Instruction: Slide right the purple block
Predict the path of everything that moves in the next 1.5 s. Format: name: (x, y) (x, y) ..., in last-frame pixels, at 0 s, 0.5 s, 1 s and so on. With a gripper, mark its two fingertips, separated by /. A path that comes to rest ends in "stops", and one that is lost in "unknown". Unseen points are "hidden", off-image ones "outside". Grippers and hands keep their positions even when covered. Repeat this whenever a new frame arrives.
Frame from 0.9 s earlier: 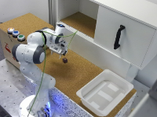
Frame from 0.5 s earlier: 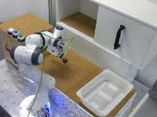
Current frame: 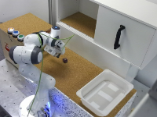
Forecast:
gripper: (59, 54)/(53, 51) (59, 54)/(58, 53) (61, 55)/(61, 55) (65, 57)/(65, 57)

